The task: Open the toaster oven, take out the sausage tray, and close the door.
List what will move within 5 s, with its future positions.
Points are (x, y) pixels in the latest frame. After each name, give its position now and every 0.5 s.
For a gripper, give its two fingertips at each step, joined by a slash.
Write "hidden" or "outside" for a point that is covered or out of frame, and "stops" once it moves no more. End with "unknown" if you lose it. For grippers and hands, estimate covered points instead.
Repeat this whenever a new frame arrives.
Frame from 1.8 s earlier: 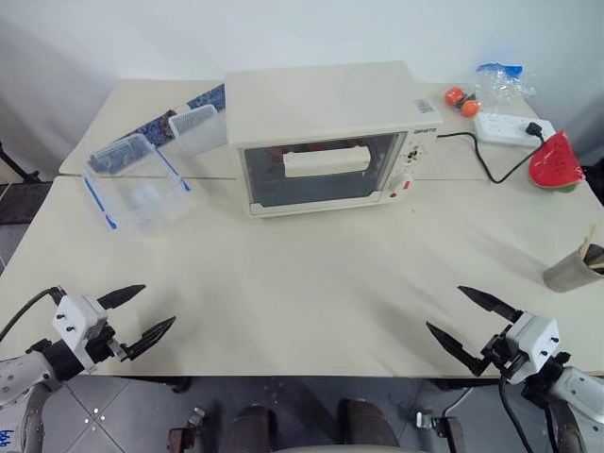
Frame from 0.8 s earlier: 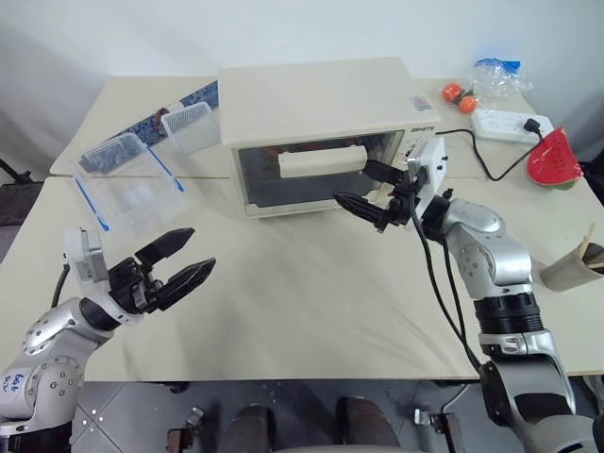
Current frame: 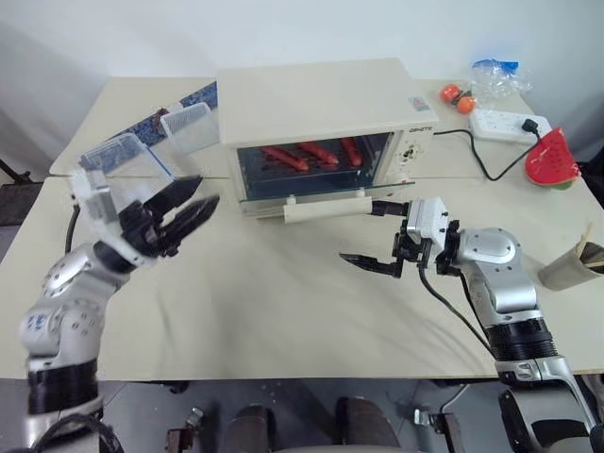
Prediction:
glass toaster oven door: (320, 198) (320, 195) (324, 227) (321, 240) (317, 241) (315, 241) (312, 242) (311, 243) (308, 244) (312, 242) (317, 240)
metal baking tray: (309, 157) (309, 157) (313, 157) (310, 157) (305, 157) (303, 157) (299, 157) (298, 157) (295, 165) (304, 191) (311, 212)
red sausage: (285, 158) (285, 158) (290, 158) (287, 158) (283, 158) (280, 158) (277, 158) (276, 158) (274, 168) (285, 197) (293, 220)
red sausage: (319, 152) (319, 152) (324, 153) (321, 152) (317, 152) (314, 152) (311, 152) (310, 151) (308, 161) (320, 188) (327, 208)
red sausage: (351, 151) (352, 151) (356, 152) (353, 151) (348, 151) (346, 150) (343, 150) (343, 149) (342, 156) (355, 183) (364, 203)
left gripper: (202, 177)/(220, 196) (252, 175)/(254, 180) (272, 224)/(274, 228) (250, 243)/(257, 252) (209, 243)/(228, 261) (195, 242)/(224, 267) (200, 238)/(228, 263) (208, 228)/(235, 253) (215, 214)/(243, 240) (213, 218)/(238, 242) (224, 229)/(243, 247)
right gripper: (351, 206)/(339, 255) (351, 202)/(338, 252) (416, 235)/(396, 278) (398, 200)/(373, 243) (338, 150)/(321, 191) (312, 156)/(311, 180) (307, 167)/(306, 175) (301, 167)/(302, 172) (301, 180)/(303, 184) (315, 212)/(316, 216) (325, 234)/(326, 238)

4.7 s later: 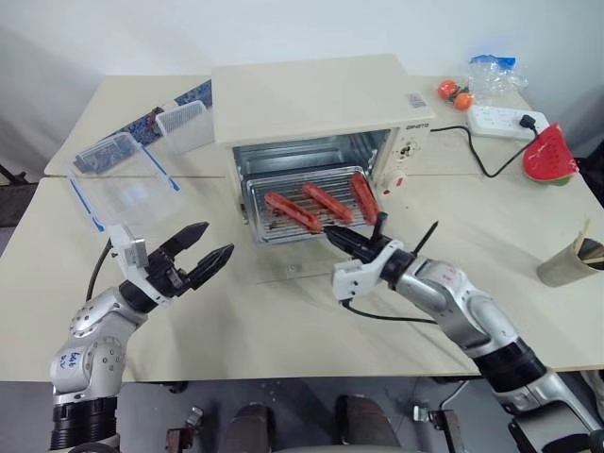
glass toaster oven door: (316, 240) (317, 240) (319, 240) (320, 241) (319, 240) (318, 240) (318, 240) (325, 240) (327, 222) (328, 192) (333, 174)
metal baking tray: (311, 204) (310, 218) (309, 231) (308, 246) (288, 247) (268, 248) (224, 261) (164, 275) (151, 276) (149, 272) (182, 274)
red sausage: (293, 211) (293, 225) (293, 239) (292, 253) (273, 256) (254, 259) (211, 275) (159, 293) (148, 293) (145, 288) (174, 287)
red sausage: (327, 202) (327, 212) (326, 223) (326, 235) (304, 240) (282, 245) (238, 258) (180, 269) (168, 267) (166, 261) (199, 261)
red sausage: (364, 198) (365, 206) (365, 214) (363, 224) (343, 219) (323, 215) (275, 219) (199, 230) (176, 242) (171, 244) (205, 250)
left gripper: (210, 224)/(234, 245) (233, 232)/(249, 248) (257, 241)/(264, 251) (277, 250)/(278, 255) (259, 257)/(260, 262) (240, 263)/(242, 269) (199, 283)/(201, 288) (150, 304)/(154, 309) (141, 305)/(144, 309) (138, 298)/(141, 303) (162, 296)/(165, 301)
right gripper: (324, 227)/(325, 231) (326, 239)/(327, 243) (328, 250)/(329, 254) (328, 262)/(329, 266) (337, 259)/(334, 282) (347, 255)/(340, 299) (376, 246)/(365, 295) (417, 251)/(415, 262) (417, 225)/(416, 229) (414, 180)/(411, 185) (418, 181)/(414, 190)

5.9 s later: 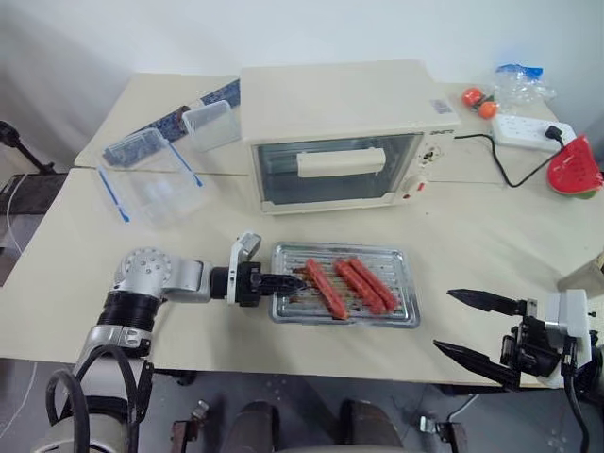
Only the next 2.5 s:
glass toaster oven door: (336, 174) (337, 173) (335, 173) (332, 173) (327, 172) (324, 172)
metal baking tray: (344, 285) (344, 283) (338, 280) (334, 279) (331, 283) (329, 285)
red sausage: (326, 288) (326, 287) (323, 283) (320, 283) (314, 288) (310, 291)
red sausage: (360, 286) (365, 280) (363, 275) (361, 273) (356, 275) (354, 277)
red sausage: (374, 283) (378, 278) (375, 274) (373, 272) (368, 273) (366, 274)
left gripper: (305, 283)/(304, 288) (306, 280)/(305, 284) (304, 277)/(302, 281) (293, 274)/(293, 281) (247, 267)/(254, 286) (193, 255)/(205, 290)
right gripper: (446, 292)/(433, 342) (445, 295)/(428, 344) (441, 295)/(424, 344) (438, 295)/(421, 344) (436, 290)/(420, 338) (437, 281)/(423, 330)

